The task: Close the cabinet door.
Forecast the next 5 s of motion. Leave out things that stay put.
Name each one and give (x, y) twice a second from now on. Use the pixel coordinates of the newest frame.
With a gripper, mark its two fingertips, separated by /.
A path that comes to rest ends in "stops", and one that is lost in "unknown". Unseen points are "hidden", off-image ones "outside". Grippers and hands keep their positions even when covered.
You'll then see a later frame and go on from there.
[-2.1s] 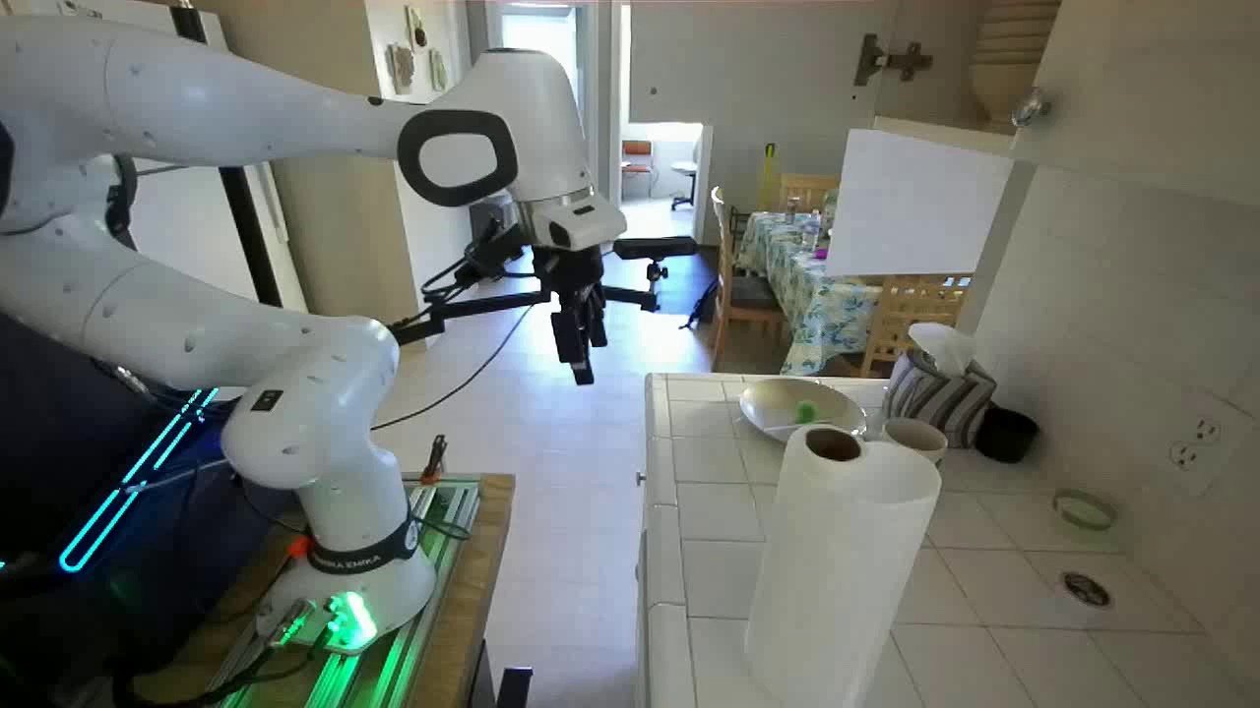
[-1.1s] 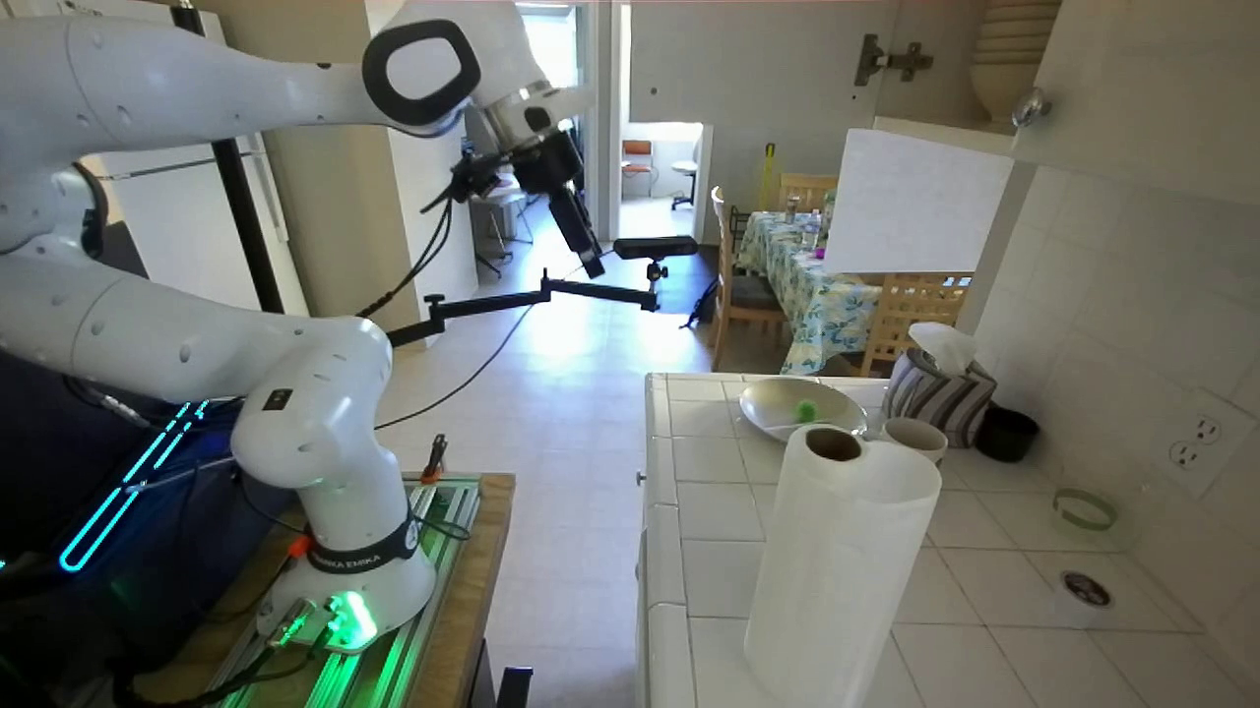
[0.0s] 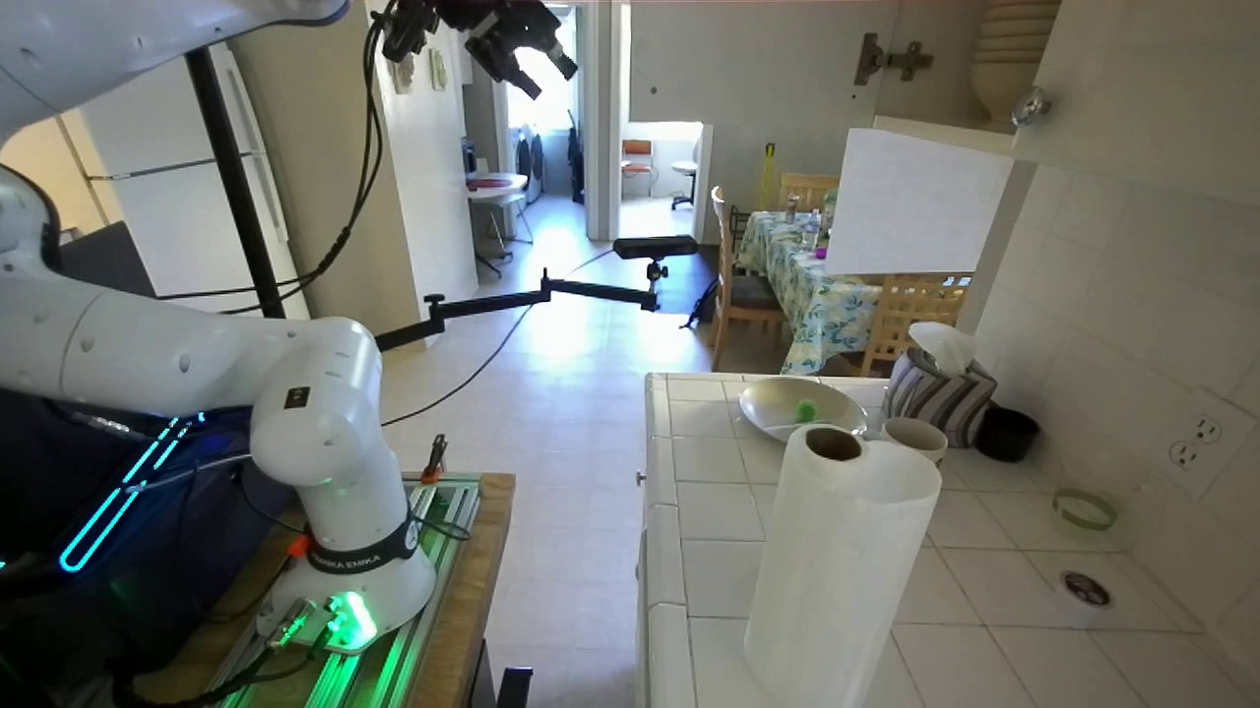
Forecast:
gripper: (574, 75)/(543, 96) (567, 18)/(538, 65) (573, 4)/(545, 56) (572, 3)/(544, 56) outside/(543, 26) outside outside outside outside outside outside

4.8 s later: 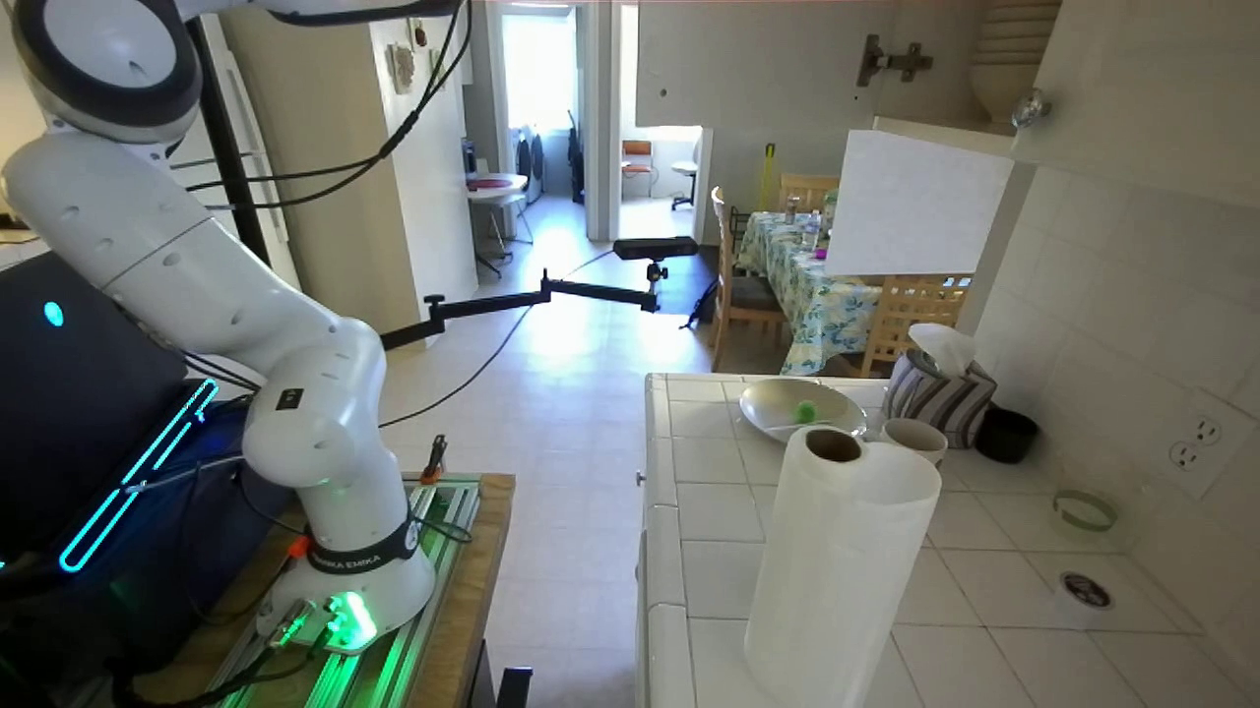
white cabinet door: (760, 61) (769, 63) (780, 65) (792, 66) (806, 67) (826, 69) (846, 71) (853, 71) (859, 71) (879, 71) (939, 69)

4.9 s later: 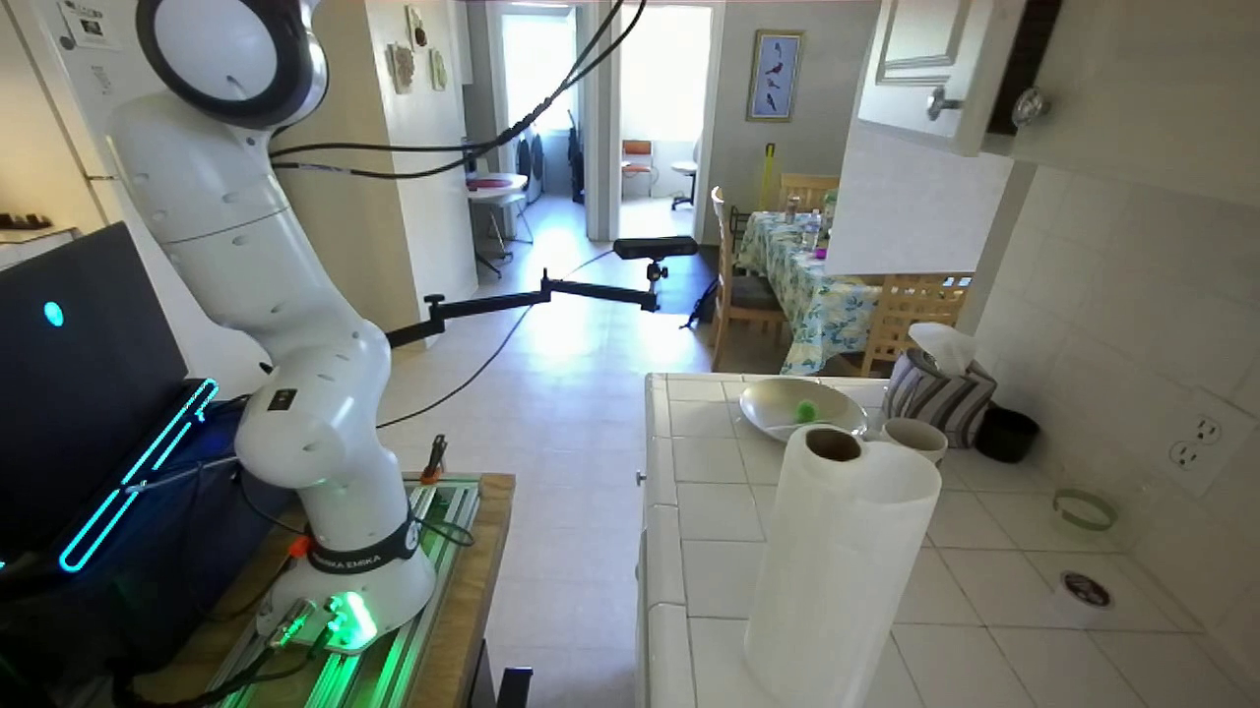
gripper: outside outside (847, 22)/(847, 22) (740, 27)/(740, 27) (727, 33)/(727, 33) (739, 37)/(739, 37) (732, 42)/(732, 42) (733, 42)/(733, 42) (733, 41)/(733, 41) (722, 44)/(722, 44) (666, 53)/(666, 53)

